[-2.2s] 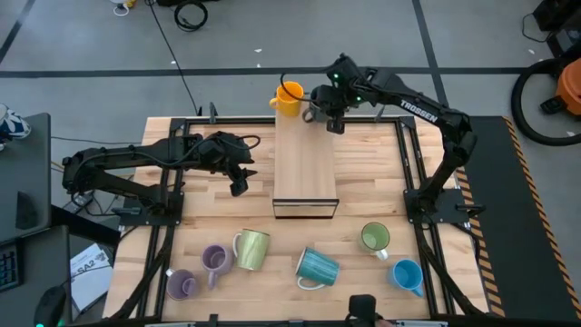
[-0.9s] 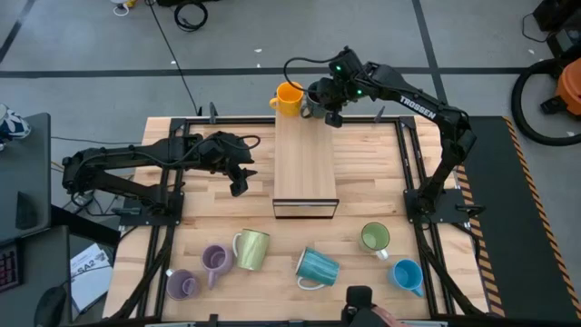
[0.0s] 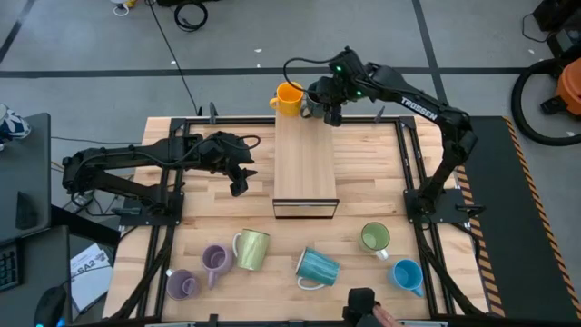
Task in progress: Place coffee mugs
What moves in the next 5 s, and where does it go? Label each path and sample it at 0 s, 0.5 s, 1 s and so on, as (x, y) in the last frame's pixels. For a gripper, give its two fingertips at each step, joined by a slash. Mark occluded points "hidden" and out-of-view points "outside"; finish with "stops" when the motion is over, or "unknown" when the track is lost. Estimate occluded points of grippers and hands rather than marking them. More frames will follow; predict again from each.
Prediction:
robot's left gripper: (254, 163)/(257, 173) (256, 170)/(258, 180) (256, 196)/(255, 207) (254, 213)/(251, 223) (254, 218)/(250, 226) (254, 219)/(251, 227) (256, 229)/(252, 236) (253, 235)/(249, 241) (251, 239)/(246, 244) (250, 244)/(245, 251) (251, 248)/(248, 251)
robot's right gripper: (318, 107)/(319, 98) (325, 109)/(326, 98) (345, 141)/(344, 130) (343, 159)/(340, 148) (338, 162)/(336, 151) stops

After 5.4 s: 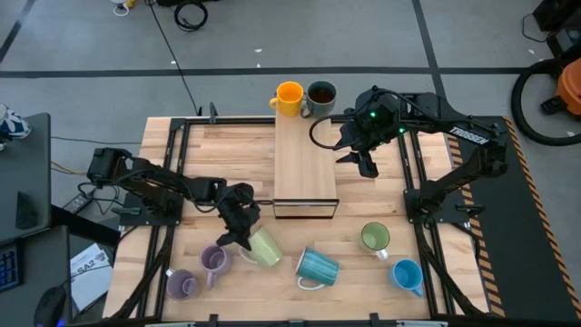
tall light green mug: (262, 248) (256, 246) (247, 223) (236, 190) (229, 164) (231, 163) stops
robot's left gripper: (251, 249)/(250, 251) (245, 248)/(244, 249) (241, 229)/(240, 230) (226, 183)/(226, 185) (223, 168)/(224, 170) (233, 171)/(234, 172) (238, 171)/(239, 173) (240, 169)/(242, 172) (243, 165)/(247, 173) (245, 160)/(249, 168) (232, 151)/(237, 160)
robot's right gripper: (336, 162)/(334, 152) (345, 162)/(343, 151) (362, 159)/(359, 148) (360, 158)/(358, 147) (352, 156)/(352, 146) stops

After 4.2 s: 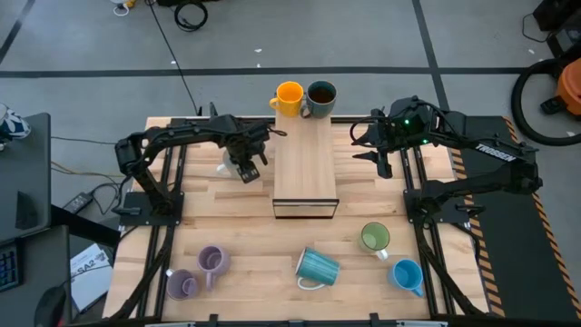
tall light green mug: (235, 163) (235, 163) (235, 163) (235, 163) (235, 163) (235, 163) (235, 163) (237, 163) (237, 163) (239, 157) (241, 149)
robot's left gripper: (244, 165)/(248, 172) (244, 155)/(248, 163) (220, 156)/(225, 164) (216, 169)/(221, 177) (217, 161)/(223, 169) (219, 161)/(225, 169) (222, 165)/(227, 172) (223, 165)/(227, 171) (225, 166)/(227, 169) (226, 163)/(228, 166) (227, 154)/(229, 157)

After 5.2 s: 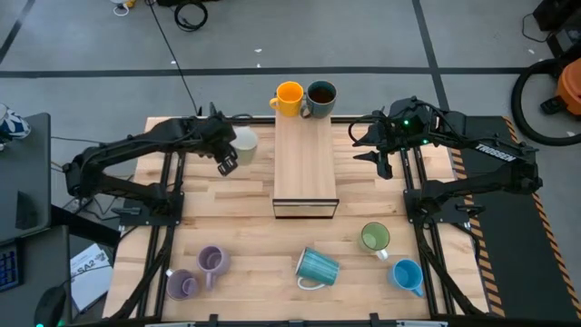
tall light green mug: (241, 146) (258, 129) (273, 119) (281, 120) (285, 120) stops
robot's left gripper: (229, 148)/(231, 151) (242, 130)/(244, 133) (261, 123)/(262, 126) (266, 123)/(267, 126) (272, 123)/(274, 126) (274, 121)/(276, 125) (273, 120)/(276, 125) (271, 118)/(277, 128) (262, 117)/(268, 128) (245, 144)/(249, 155) (250, 175)/(253, 187)
robot's right gripper: (353, 158)/(353, 147) (353, 158)/(352, 147) (352, 158)/(352, 147) (352, 158)/(351, 148) (352, 158)/(351, 148) (352, 158)/(351, 148) (352, 158)/(351, 148) (352, 158)/(351, 148) (352, 159)/(351, 149) (354, 176)/(352, 167) (363, 213)/(360, 203)

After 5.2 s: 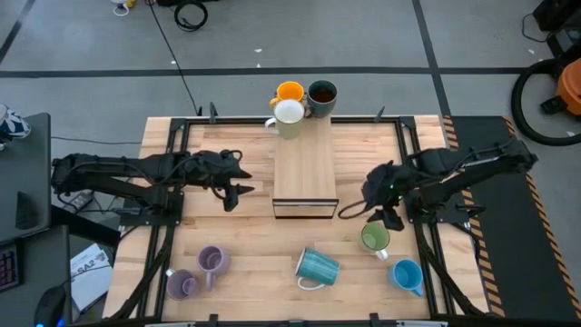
small green mug with white handle: (374, 239) (374, 239) (374, 239) (374, 239) (374, 239) (371, 235) (368, 231) (365, 212) (368, 174) (368, 162) (372, 162)
robot's right gripper: (368, 223)/(365, 213) (373, 227)/(372, 218) (374, 229)/(374, 220) (371, 229)/(371, 220) (370, 227)/(370, 220) (369, 224)/(369, 222) (366, 217)/(366, 217) (367, 199)/(367, 198) (374, 164)/(374, 164) (378, 152)/(379, 151) (381, 159)/(382, 159)

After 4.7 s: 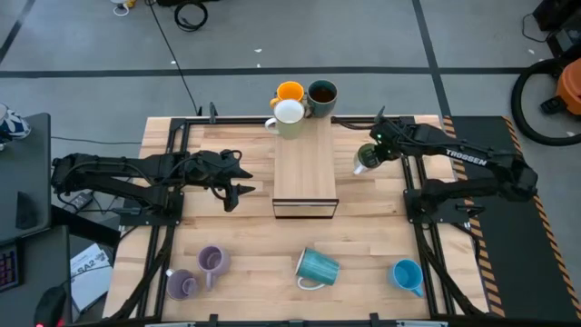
robot's right gripper: (377, 153)/(378, 153) (383, 162)/(384, 162) (382, 161)/(383, 161) (380, 162)/(386, 160) (377, 159)/(385, 156) (366, 152)/(371, 147) (373, 176)/(375, 168) (373, 180)/(374, 171) (373, 179)/(374, 171) (373, 178)/(374, 171) (374, 177)/(374, 177)

